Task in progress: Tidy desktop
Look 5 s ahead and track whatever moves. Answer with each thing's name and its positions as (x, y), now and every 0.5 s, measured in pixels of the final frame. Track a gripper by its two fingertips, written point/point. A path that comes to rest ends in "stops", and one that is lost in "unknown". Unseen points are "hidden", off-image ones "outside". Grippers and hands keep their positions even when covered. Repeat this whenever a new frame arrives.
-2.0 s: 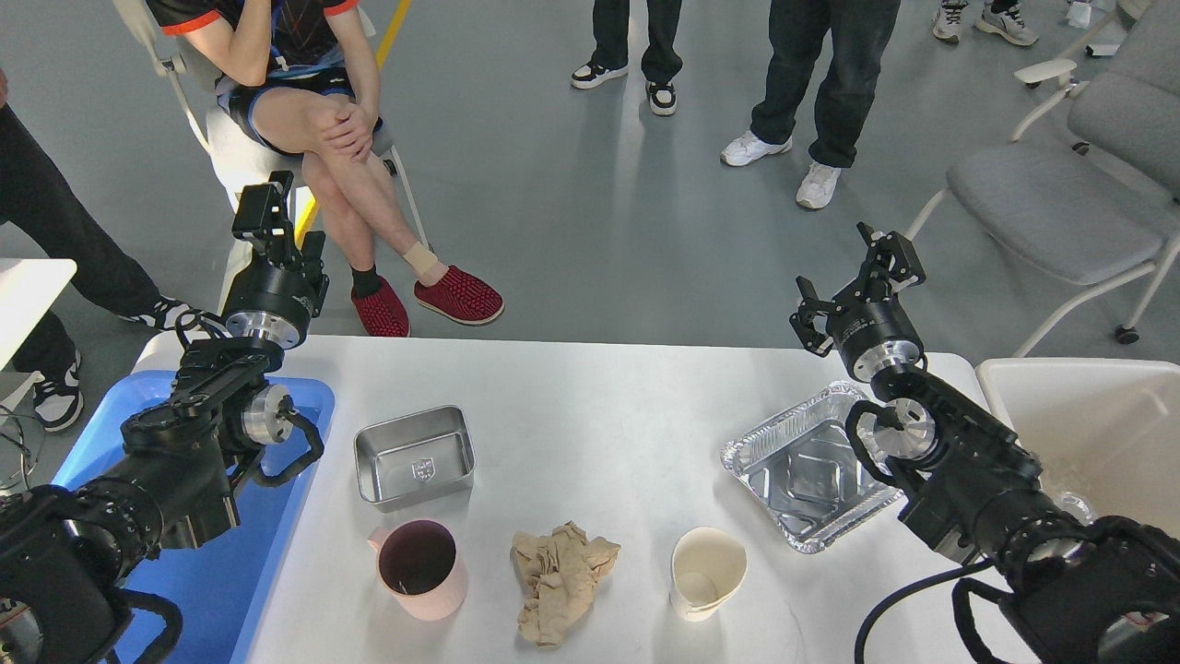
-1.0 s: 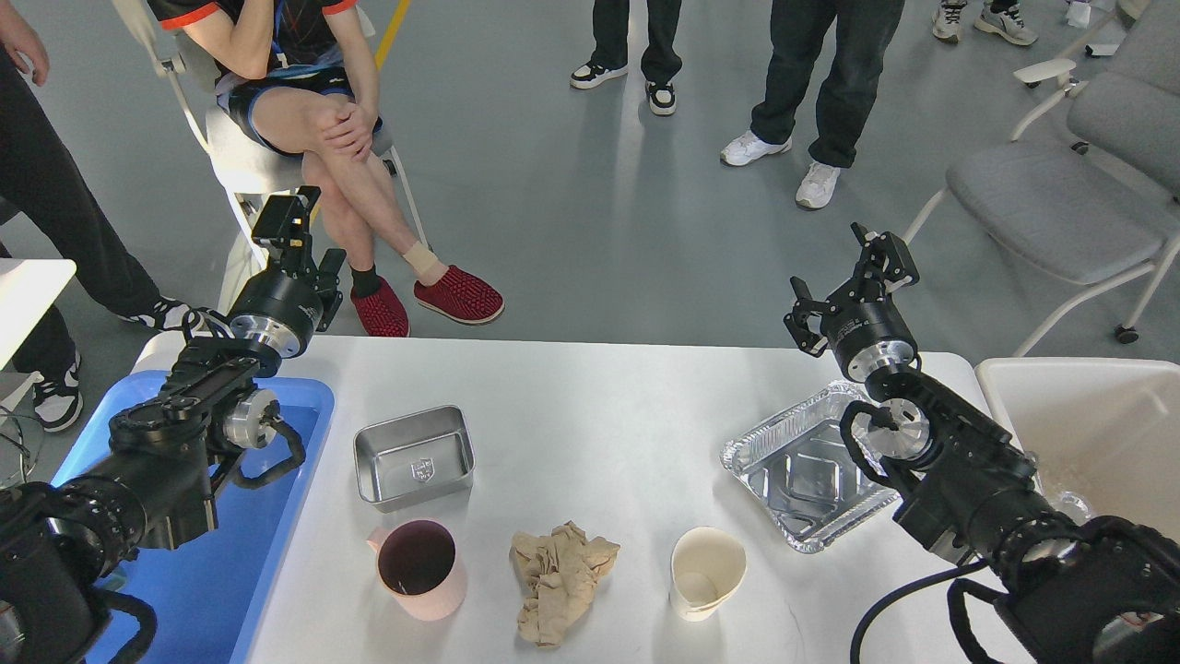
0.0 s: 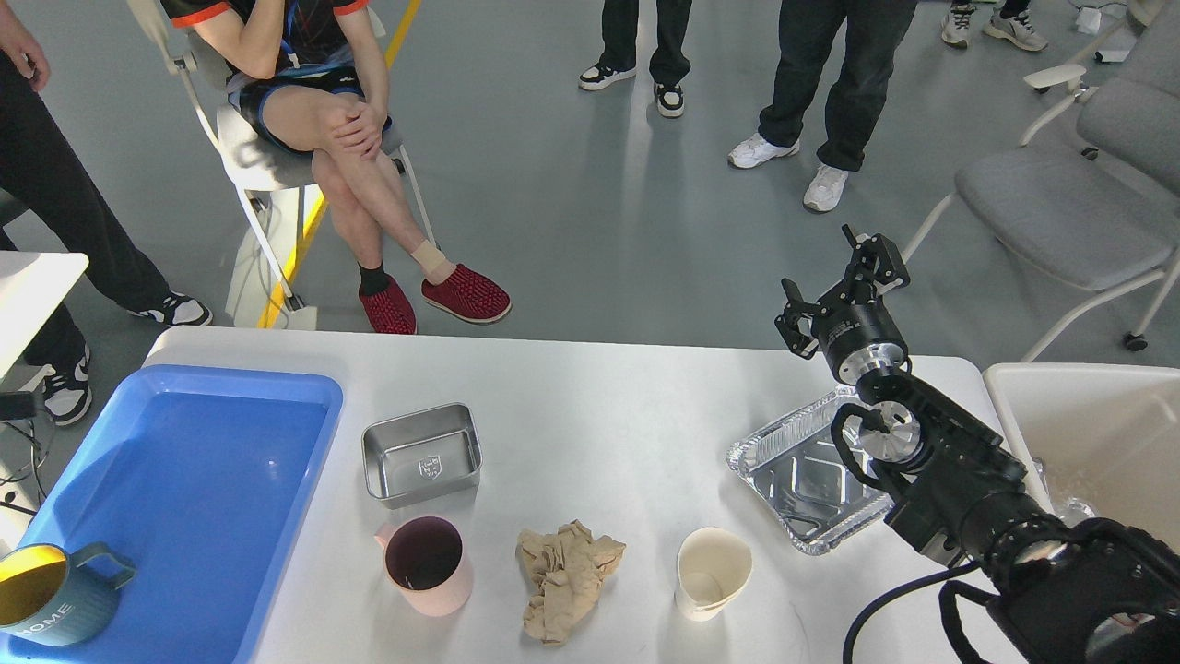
pink mug: (422, 568) (422, 568) (422, 568) (422, 568) (422, 568) (422, 568) (424, 570) (428, 573) (433, 577) (337, 523) (178, 466)
robot's left gripper: (59, 402)/(6, 433) (7, 350)/outside (203, 430)/(151, 447) (341, 523)/(292, 532) (401, 554)/(357, 564) (425, 568)/(394, 575) (397, 553)/(374, 558) (419, 563)/(409, 565) (404, 564)/(404, 564) (384, 530)/(384, 530) (129, 431)/(129, 431)
robot's right gripper: (840, 223)/(786, 272) (832, 224)/(778, 273) (824, 224)/(770, 273) (825, 224)/(771, 273) (819, 223)/(765, 272) (815, 223)/(761, 273) (810, 220)/(757, 270) (806, 220)/(753, 270) (801, 206)/(747, 257) (800, 206)/(747, 256) (791, 207)/(738, 258)

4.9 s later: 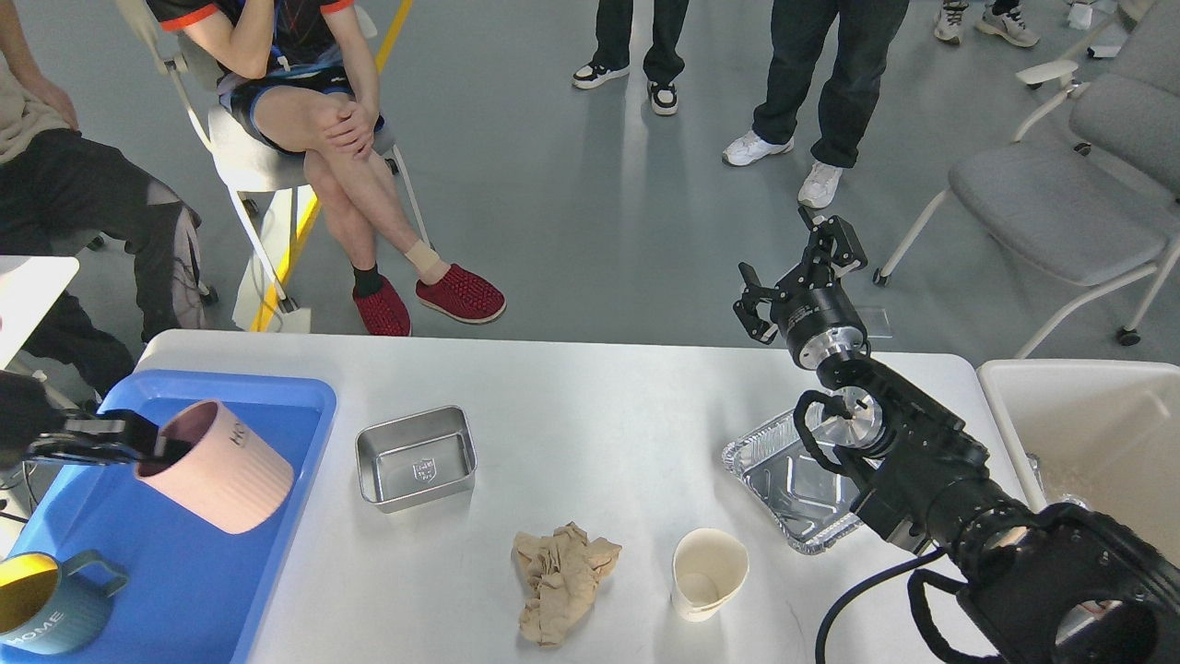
pink mug: (216, 467) (37, 461) (75, 530) (155, 566) (171, 604) (164, 614) stops
robot's left gripper: (193, 451)/(193, 451) outside (28, 499)/(27, 499) (126, 543)/(125, 543) (164, 603)/(128, 600) (165, 547)/(107, 545) (145, 498)/(86, 499) (135, 408)/(75, 414) (31, 362)/outside outside outside
robot's right gripper: (796, 206)/(743, 257) (779, 209)/(727, 260) (776, 209)/(723, 260) (776, 209)/(723, 260) (777, 209)/(724, 260) (770, 209)/(717, 260) (767, 206)/(714, 257) (766, 206)/(714, 257) (760, 207)/(708, 259) (749, 201)/(696, 253) (749, 197)/(696, 249)

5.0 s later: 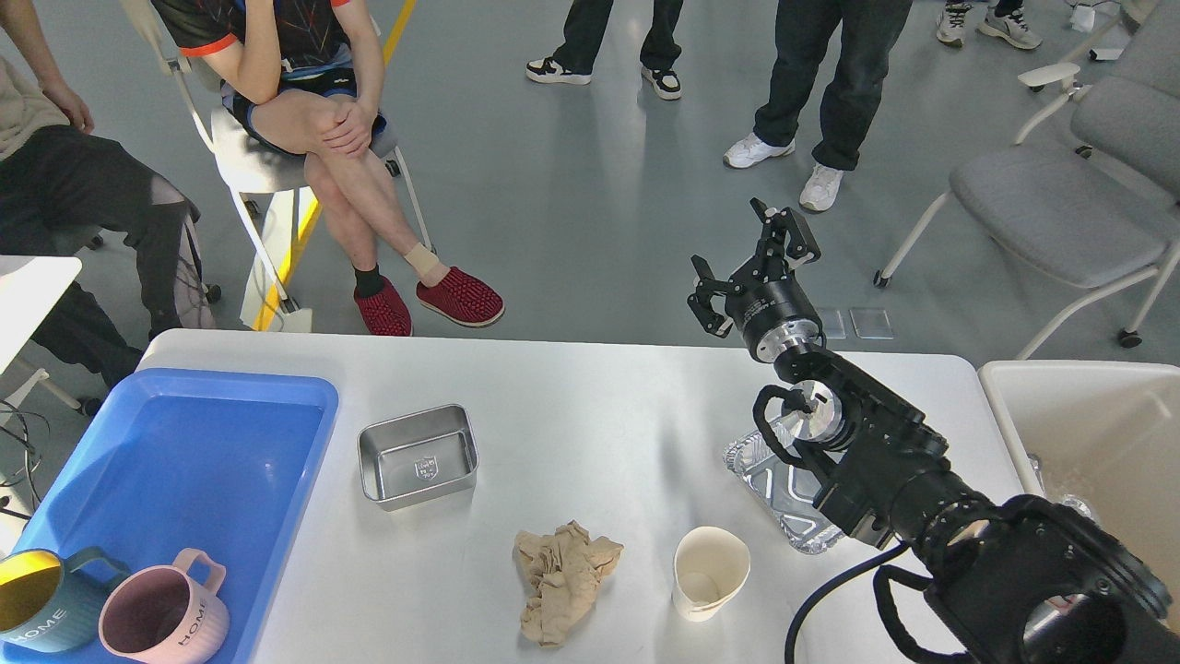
rectangular steel tin: (415, 457) (415, 457) (415, 457) (415, 457) (415, 457) (414, 458) (411, 462) (408, 465) (404, 447) (380, 402) (321, 358)
robot's left gripper: outside (184, 355)/(120, 363) (394, 411)/(342, 424) (352, 421)/(298, 437) (384, 443)/(335, 457) (402, 450)/(363, 461) (389, 455)/(373, 459) (364, 465)/(364, 465) (365, 453)/(365, 453) (338, 395)/(338, 395) (271, 304)/(271, 304)

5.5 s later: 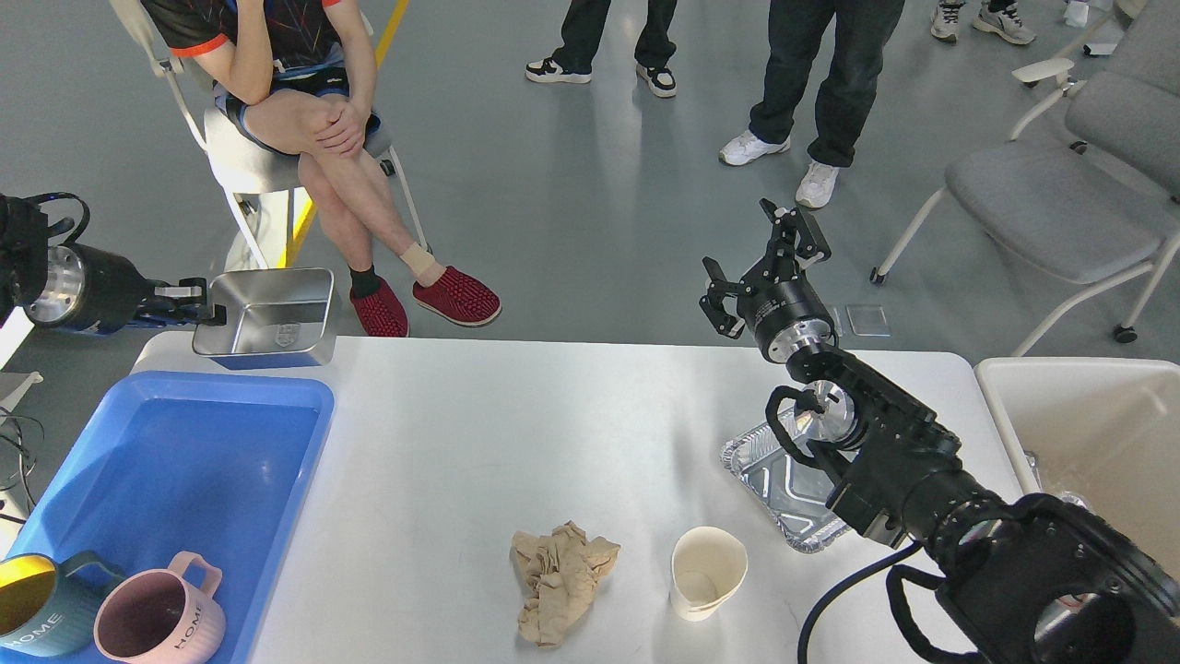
rectangular steel tin: (265, 317) (155, 348) (130, 415) (140, 450) (146, 456) (144, 447) (145, 440) (149, 436) (155, 430) (165, 442) (168, 446)
robot's left gripper: (217, 312)/(217, 312) (78, 346)/(78, 346) (75, 432)/(71, 433) (102, 457)/(67, 468) (120, 448)/(53, 469) (118, 460)/(51, 482) (119, 439)/(47, 464) (121, 438)/(49, 463) (129, 427)/(58, 451) (129, 427)/(58, 451) (136, 336)/(69, 364)
robot's right gripper: (758, 198)/(707, 251) (758, 215)/(709, 268) stops

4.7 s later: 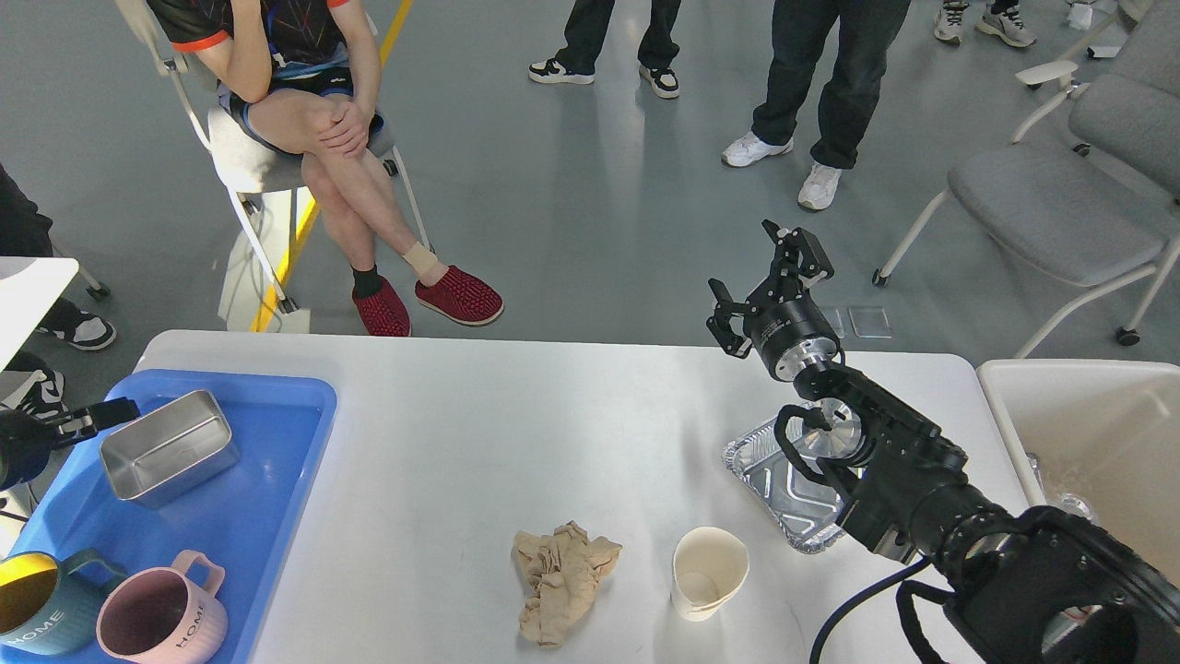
robot's left gripper: (131, 407)/(61, 432) (133, 294)/(71, 326) (238, 231)/(219, 284) (242, 229)/(262, 288) (307, 245)/(334, 302) (314, 250)/(345, 306) (315, 252)/(345, 308) (315, 247)/(345, 303) (316, 244)/(345, 300) (323, 254)/(350, 310) (329, 256)/(355, 312)
robot's right gripper: (761, 219)/(712, 272) (762, 219)/(713, 272) (767, 226)/(719, 279) (766, 241)/(725, 296) (799, 256)/(752, 307) (795, 253)/(748, 305) (820, 253)/(774, 305) (825, 251)/(781, 305) (863, 256)/(854, 317) outside outside

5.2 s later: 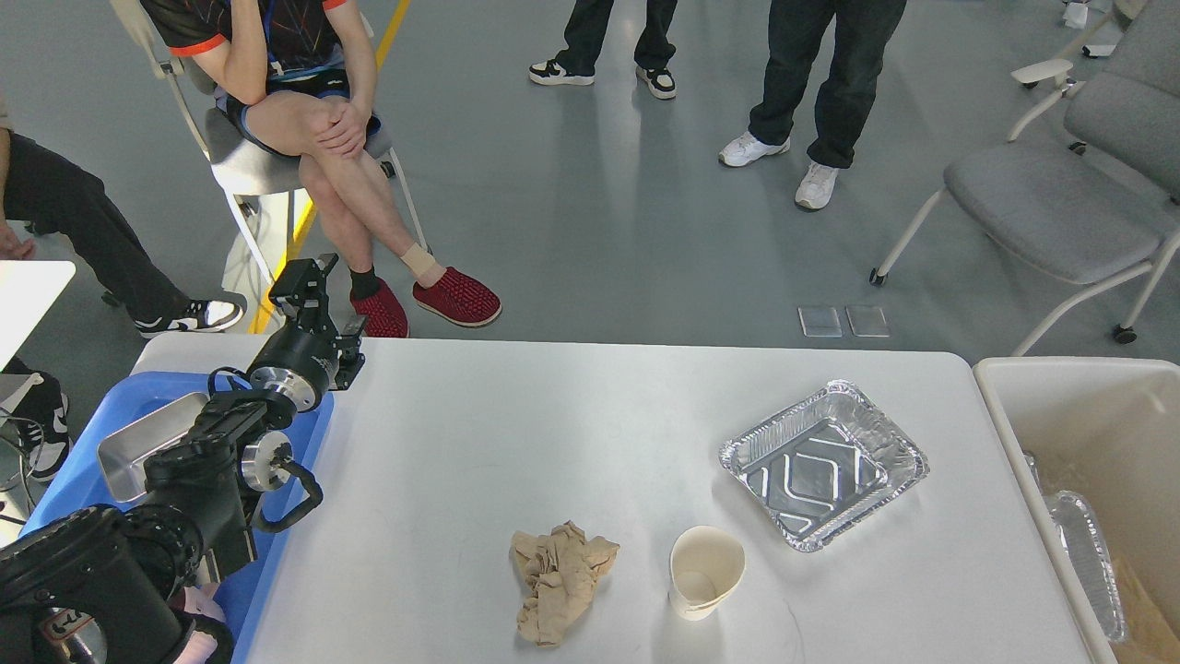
aluminium foil tray: (826, 467) (826, 467) (826, 467) (826, 467) (825, 467) (819, 464) (812, 443) (806, 430) (760, 372) (710, 339) (684, 317)
robot's left gripper: (331, 257)/(358, 313) (342, 259)/(369, 315) (361, 262)/(387, 318) (365, 263)/(391, 319) (364, 263)/(390, 319) (368, 269)/(394, 324) (366, 270)/(391, 325) (376, 272)/(400, 327) (383, 273)/(407, 328) stops
robot's right gripper: outside (1104, 367)/(1159, 412) (918, 404)/(975, 421) (867, 412)/(925, 417) (853, 417)/(897, 420) (866, 442)/(875, 442) (877, 445)/(877, 445) (873, 439)/(873, 439) (817, 380)/(817, 380) (751, 319)/(751, 319) (754, 324)/(754, 324)

